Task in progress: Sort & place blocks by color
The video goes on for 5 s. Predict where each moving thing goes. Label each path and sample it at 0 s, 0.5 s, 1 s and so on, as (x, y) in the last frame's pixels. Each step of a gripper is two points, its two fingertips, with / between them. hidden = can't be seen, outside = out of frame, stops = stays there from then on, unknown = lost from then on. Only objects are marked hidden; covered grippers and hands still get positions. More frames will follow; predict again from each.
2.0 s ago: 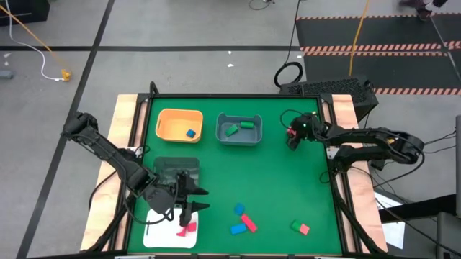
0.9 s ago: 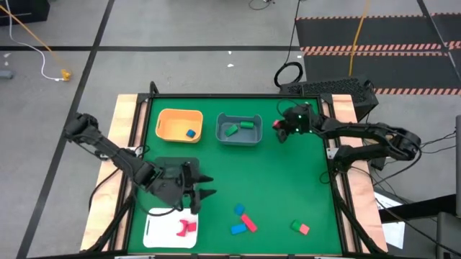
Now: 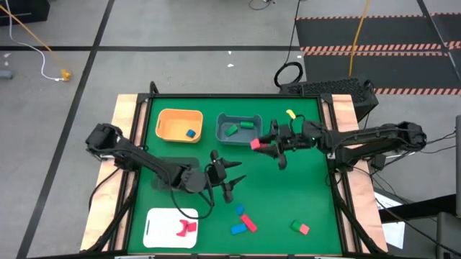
light red rectangular block: (258, 145) (259, 167) (251, 167) (245, 168) (244, 168) (244, 171) (216, 176) (193, 176) (180, 175) (181, 170) (181, 170)
robot's left gripper: (242, 163)/(246, 175) (248, 161)/(252, 176) (250, 157)/(255, 175) (251, 157)/(255, 172) (252, 162)/(254, 169) (252, 167)/(253, 174) (225, 177)/(228, 183) (181, 181)/(186, 184) (172, 178)/(180, 182) (178, 178)/(187, 183) (191, 174)/(199, 180)
robot's right gripper: (254, 149)/(253, 144) (255, 170)/(252, 163) (251, 171)/(249, 164) (241, 173)/(239, 166) (241, 178)/(238, 169) (254, 176)/(249, 164) (257, 176)/(255, 165) (261, 184)/(260, 175) (266, 191)/(267, 184) (262, 189)/(262, 181) (260, 191)/(260, 181)

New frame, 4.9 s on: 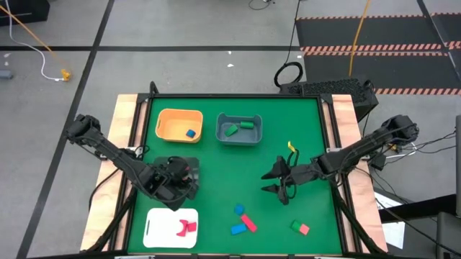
long red block: (249, 223) (249, 223) (249, 223) (248, 222) (248, 221) (247, 218) (247, 214) (246, 210) (245, 205) (235, 192) (225, 182)
robot's left gripper: (188, 174)/(197, 180) (202, 178)/(209, 185) (203, 187)/(209, 196) (199, 197)/(203, 207) (198, 198)/(202, 209) (198, 199)/(201, 210) (198, 199)/(201, 210) (198, 199)/(201, 210) (199, 198)/(202, 210) (210, 187)/(214, 197) (214, 180)/(219, 188)
robot's right gripper: (261, 189)/(261, 179) (254, 203)/(254, 194) (246, 218)/(248, 207) (248, 231)/(251, 221) (250, 234)/(251, 223) (251, 228)/(253, 217) (248, 222)/(251, 212) (248, 213)/(250, 204) (248, 207)/(248, 203) (238, 193)/(239, 188) (227, 183)/(227, 178)

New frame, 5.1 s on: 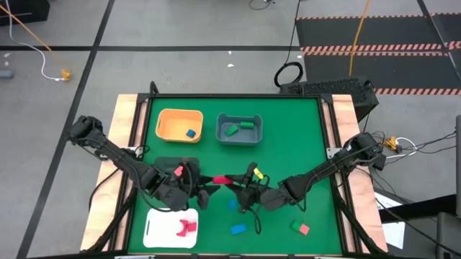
long red block: (223, 180) (222, 181) (221, 182) (220, 184) (219, 187) (218, 190) (218, 192) hidden hidden hidden (164, 235)
robot's left gripper: (214, 179)/(220, 187) (220, 177)/(223, 182) (221, 182)/(223, 186) (220, 182)/(225, 192) (222, 184)/(223, 186) (222, 187)/(223, 189) (216, 195)/(217, 198) (183, 239)/(184, 241) (169, 235)/(172, 238) (172, 230)/(177, 236) (186, 225)/(188, 232)
robot's right gripper: (225, 182)/(226, 177) (223, 186)/(223, 181) (222, 185)/(223, 181) (222, 184)/(223, 180) (223, 184)/(223, 180) (225, 195)/(226, 185) (238, 210)/(240, 198) (245, 232)/(245, 218) (252, 231)/(253, 219) (252, 231)/(252, 219) (245, 233)/(244, 221)

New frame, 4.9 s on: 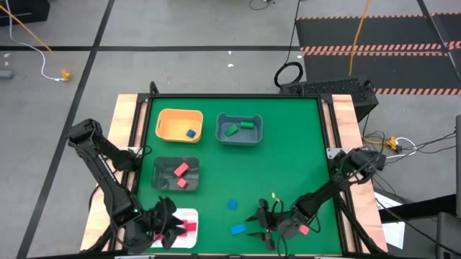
blue rectangular block: (238, 229) (238, 229) (238, 229) (238, 227) (243, 231) (251, 194) (257, 174) (258, 142) (258, 111) (253, 105) (242, 123)
robot's left gripper: (184, 224)/(187, 232) (192, 229)/(193, 239) (193, 230)/(194, 239) (193, 230)/(194, 240) (199, 223)/(200, 232) (215, 184)/(218, 194) (213, 172)/(216, 181) (202, 141)/(207, 149) (171, 95)/(179, 102) (156, 74)/(166, 80) (193, 110)/(199, 117)
robot's right gripper: (247, 235)/(246, 222) (243, 234)/(242, 222) (241, 232)/(240, 220) (239, 232)/(238, 222) (243, 234)/(242, 228) (252, 197)/(251, 191) (257, 177)/(257, 171) (252, 146)/(254, 140) (256, 114)/(258, 109) (250, 106)/(252, 102) (240, 128)/(240, 123)

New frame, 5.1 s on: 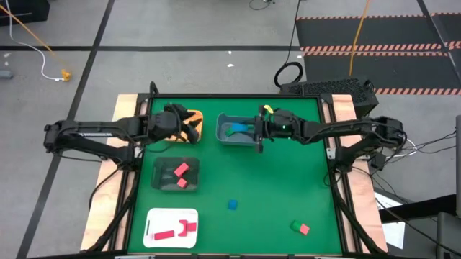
blue rectangular block: (240, 128) (235, 142) (234, 142) (234, 142) (234, 142) (234, 142) (234, 142) (226, 137) (196, 127) hidden hidden
robot's left gripper: (196, 113)/(202, 119) (215, 133)/(219, 138) (225, 137)/(228, 142) (230, 138)/(233, 144) (232, 140)/(233, 142) (232, 141)/(233, 142) (232, 141)/(233, 142) (227, 138)/(229, 139) (197, 125)/(199, 126) (179, 125)/(181, 126) (182, 126)/(186, 128)
robot's right gripper: (239, 130)/(239, 124) (235, 145)/(235, 138) (234, 145)/(235, 139) (234, 145)/(235, 139) (234, 145)/(235, 139) (235, 144)/(235, 137) (239, 149)/(240, 136) (262, 149)/(266, 137) (271, 173)/(275, 163) (269, 189)/(270, 180) (268, 191)/(266, 183)

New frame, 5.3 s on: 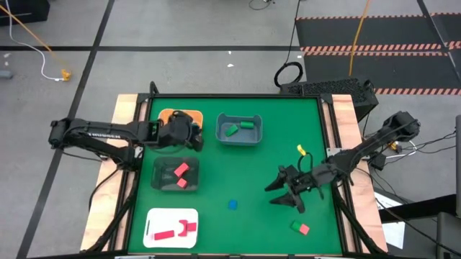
robot's left gripper: (199, 127)/(203, 129) (210, 149)/(211, 152) (208, 151)/(210, 155) (207, 150)/(210, 154) (207, 150)/(210, 154) (207, 154)/(209, 158) (209, 161)/(211, 165) stops
robot's right gripper: (270, 202)/(265, 191) (274, 195)/(277, 186) (287, 220)/(292, 215) (281, 229)/(284, 226) (284, 225)/(287, 219) (299, 228)/(305, 224) (299, 234)/(304, 229) (302, 235)/(310, 229) (304, 232)/(310, 227) (306, 234)/(314, 228) (311, 226)/(315, 222)

